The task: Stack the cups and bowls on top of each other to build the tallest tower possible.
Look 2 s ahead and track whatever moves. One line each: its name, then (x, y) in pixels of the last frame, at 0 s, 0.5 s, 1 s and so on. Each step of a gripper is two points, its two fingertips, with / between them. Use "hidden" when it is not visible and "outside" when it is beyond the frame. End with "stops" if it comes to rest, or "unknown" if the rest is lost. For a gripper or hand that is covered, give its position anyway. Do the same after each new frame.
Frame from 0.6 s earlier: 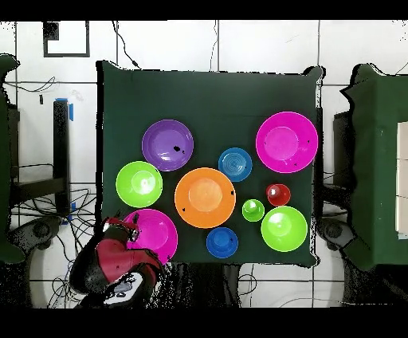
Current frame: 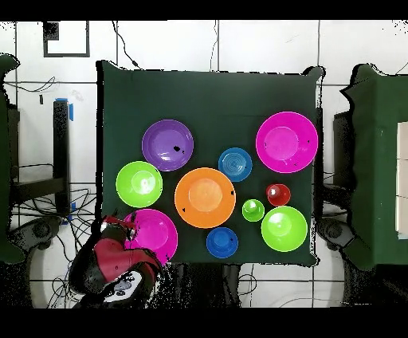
gripper: (120, 208)/(132, 212) (119, 207)/(131, 211) (123, 204)/(135, 208) (135, 210)/(146, 215) (146, 225)/(157, 231)

